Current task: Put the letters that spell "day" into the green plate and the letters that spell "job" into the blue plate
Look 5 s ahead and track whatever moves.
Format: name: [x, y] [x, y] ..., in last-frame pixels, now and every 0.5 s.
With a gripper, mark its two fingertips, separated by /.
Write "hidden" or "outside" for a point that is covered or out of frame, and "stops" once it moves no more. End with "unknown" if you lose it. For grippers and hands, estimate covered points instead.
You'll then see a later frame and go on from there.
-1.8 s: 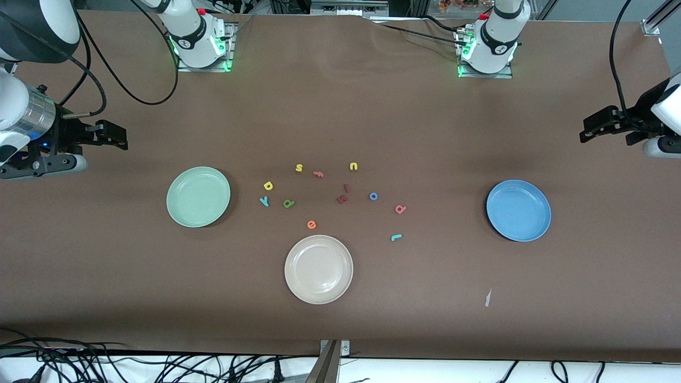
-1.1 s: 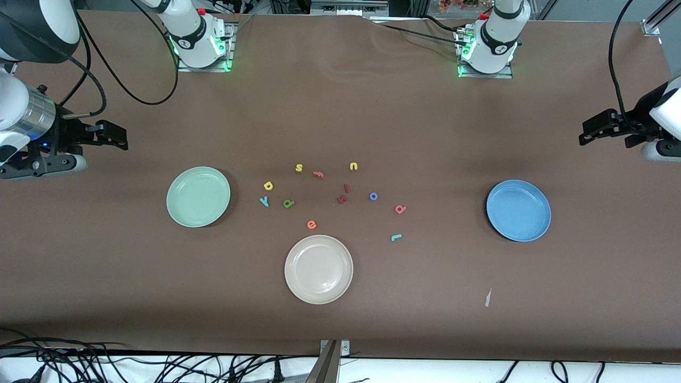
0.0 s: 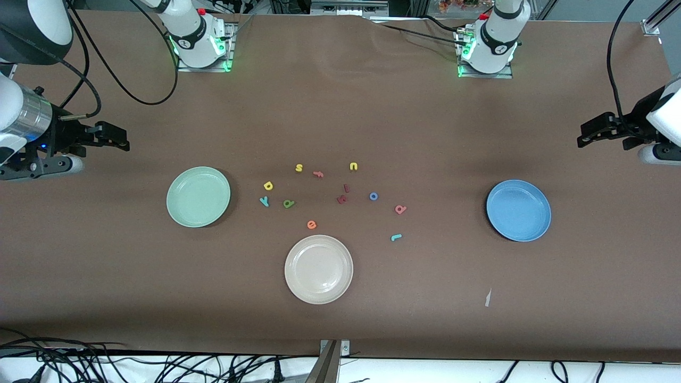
robot's left gripper: [579, 143]/[621, 145] [578, 144]/[620, 146] [578, 144]/[619, 146] [577, 145]/[618, 147] [576, 146]/[618, 148] [576, 146]/[618, 148] [576, 146]/[618, 148] [576, 146]/[618, 149] [544, 165]/[582, 169] [466, 189]/[500, 195] [412, 210]/[442, 216]
robot's right gripper: [88, 153]/[127, 147] [88, 153]/[127, 147] [88, 153]/[127, 147] [89, 153]/[128, 148] [90, 153]/[129, 148] [90, 153]/[129, 148] [90, 153]/[129, 148] [92, 153]/[130, 148] [117, 163]/[154, 156] [174, 185]/[209, 177] [225, 189]/[256, 185]

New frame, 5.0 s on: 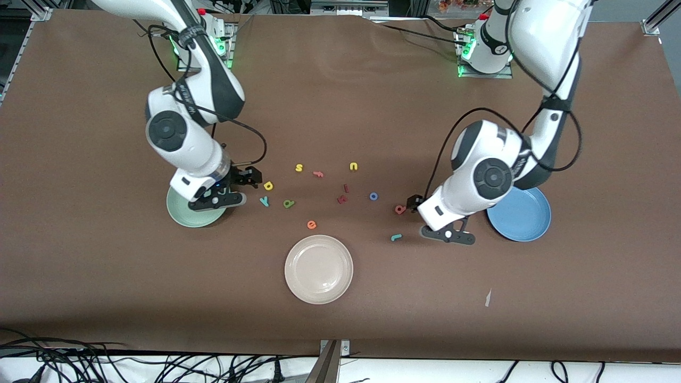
yellow letter d: [268, 185] [268, 185] [268, 185] [268, 185] hidden hidden hidden hidden hidden [201, 206] [201, 206]
red letter b: [400, 210] hidden hidden hidden hidden hidden hidden hidden hidden [516, 216] [517, 216]
robot's left gripper: [414, 209]/[445, 215] [396, 212]/[423, 221] [390, 208]/[415, 216] [389, 204]/[410, 211] [392, 205]/[407, 211] [395, 207]/[405, 210] [400, 211]/[408, 214] [461, 215]/[469, 217] [515, 212]/[525, 217] [491, 211]/[520, 219] [420, 205]/[449, 206]
robot's right gripper: [224, 190]/[255, 185] [242, 180]/[269, 176] [252, 183]/[278, 177] [257, 185]/[277, 180] [260, 188]/[279, 184] [262, 187]/[278, 183] [266, 187]/[274, 185] [234, 196]/[243, 193] [187, 202]/[203, 196] [215, 198]/[234, 194] [247, 202]/[265, 198]

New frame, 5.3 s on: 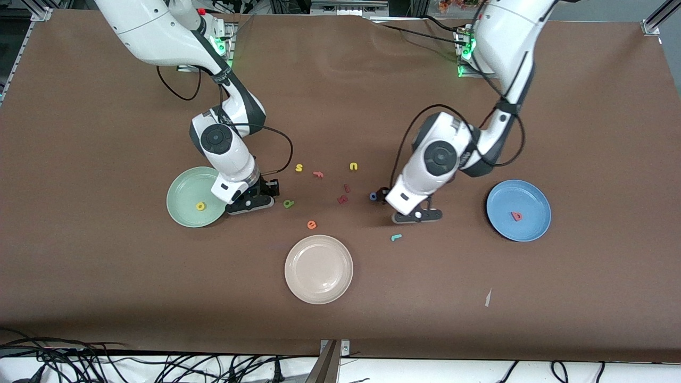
blue letter o: [373, 196] hidden hidden hidden hidden hidden [505, 220] hidden hidden hidden hidden
robot's left gripper: [382, 201]/[411, 199] [368, 197]/[392, 193] [366, 197]/[386, 194] [371, 199]/[380, 197] [394, 200]/[402, 200] [478, 214]/[487, 216] [509, 216]/[520, 220] [473, 217]/[503, 215] [458, 219]/[486, 212] [458, 219]/[486, 212] [449, 220]/[475, 209]
robot's right gripper: [255, 203]/[273, 200] [260, 205]/[276, 201] [263, 205]/[270, 203] [250, 207]/[253, 206] [195, 203]/[199, 202] [199, 193]/[215, 189] [252, 200]/[268, 198] [272, 203]/[286, 207] [285, 196]/[299, 202] [281, 199]/[294, 204] [281, 199]/[293, 204]

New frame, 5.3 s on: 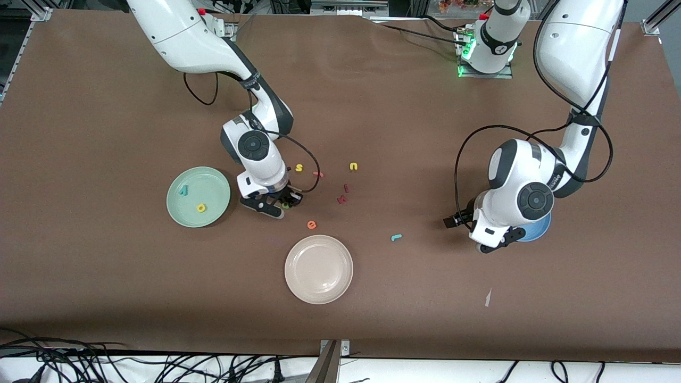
green letter a: [288, 203] [262, 205] [239, 206] [231, 203] [229, 203] [229, 203] [227, 203] [216, 208] stops
robot's left gripper: [449, 220]/[475, 209] [448, 221]/[474, 209] [448, 221]/[474, 209] [446, 225]/[469, 209] [426, 231]/[449, 213] [422, 234]/[439, 210] [404, 243]/[407, 214] [409, 247]/[403, 219] [407, 248]/[399, 221] [402, 251]/[394, 225] [397, 247]/[393, 235]
robot's right gripper: [284, 201]/[291, 204] [271, 205]/[279, 207] [234, 201]/[243, 202] [226, 200]/[235, 201] [224, 200]/[232, 201] [224, 199]/[233, 200] [224, 199]/[232, 200] [203, 201]/[212, 202] [186, 201]/[213, 202] [156, 191]/[191, 193] [123, 168]/[161, 166]

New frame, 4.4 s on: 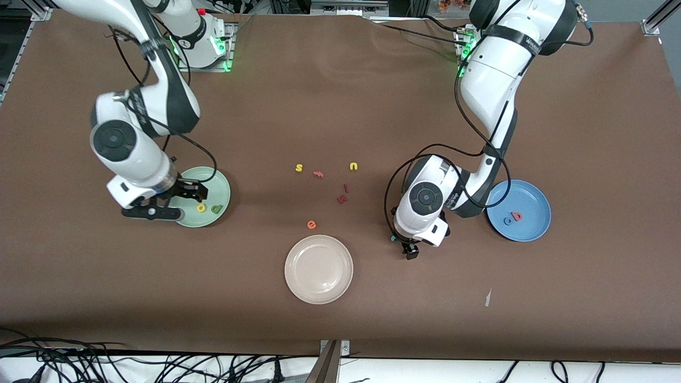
teal letter j: [396, 237] hidden hidden hidden hidden hidden [509, 206] stops
robot's left gripper: [404, 251]/[395, 225] [398, 249]/[393, 232] [395, 245]/[394, 240] [412, 227]/[414, 223] [473, 213]/[477, 211] [507, 205]/[512, 205] [513, 206]/[532, 203] [538, 200]/[571, 196] [587, 179]/[623, 179] [583, 145]/[625, 150] [583, 140]/[626, 146]
robot's right gripper: [165, 196]/[198, 198] [137, 174]/[174, 173] [89, 152]/[130, 150] [94, 153]/[134, 151] [95, 157]/[135, 155] [90, 158]/[130, 155] [87, 156]/[127, 151] [79, 156]/[120, 151] [81, 155]/[122, 149] stops

